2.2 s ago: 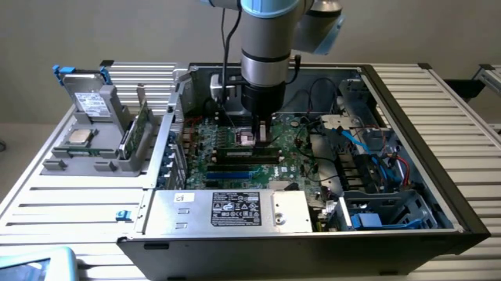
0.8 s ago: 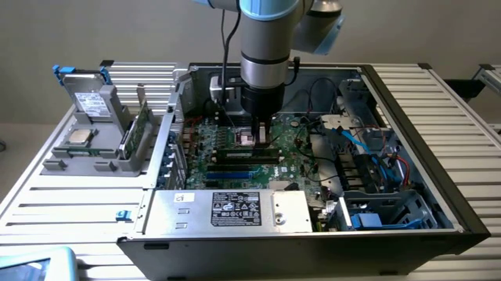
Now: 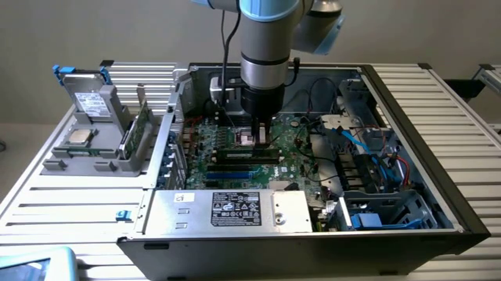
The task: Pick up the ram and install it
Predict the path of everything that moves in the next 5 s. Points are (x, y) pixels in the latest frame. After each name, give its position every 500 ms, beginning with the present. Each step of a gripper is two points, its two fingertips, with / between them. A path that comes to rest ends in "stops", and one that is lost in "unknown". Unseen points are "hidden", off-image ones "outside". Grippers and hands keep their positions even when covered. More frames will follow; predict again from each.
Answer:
gripper: (258, 152)/(258, 153) (258, 152)/(258, 153) (257, 152)/(257, 153) (257, 152)/(257, 153) (257, 153)/(257, 154) (257, 153)/(257, 154) (257, 153)/(257, 154) (257, 152)/(257, 156) (257, 149)/(258, 153) (262, 143)/(262, 147) (263, 141)/(264, 145)

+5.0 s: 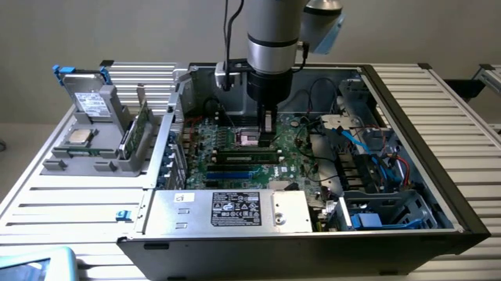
gripper: (263, 141)/(264, 145) (263, 141)/(263, 145) (263, 141)/(263, 145) (263, 143)/(263, 143) (263, 145)/(263, 145) (263, 148)/(263, 148) (264, 150)/(264, 150) stops

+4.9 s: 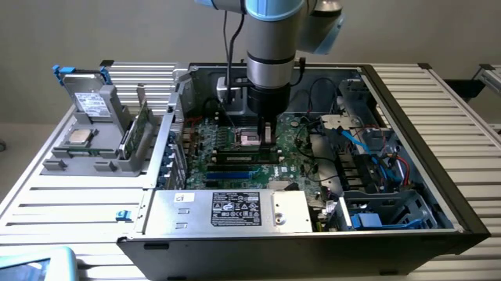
gripper: (264, 152)/(264, 152) (264, 153)/(264, 154) (264, 151)/(264, 152) (258, 149)/(258, 149) (249, 149)/(249, 149) (246, 150)/(246, 151) (243, 152)/(243, 152) (243, 154)/(243, 154) (243, 151)/(243, 151) (245, 147)/(245, 147) (249, 145)/(249, 145)

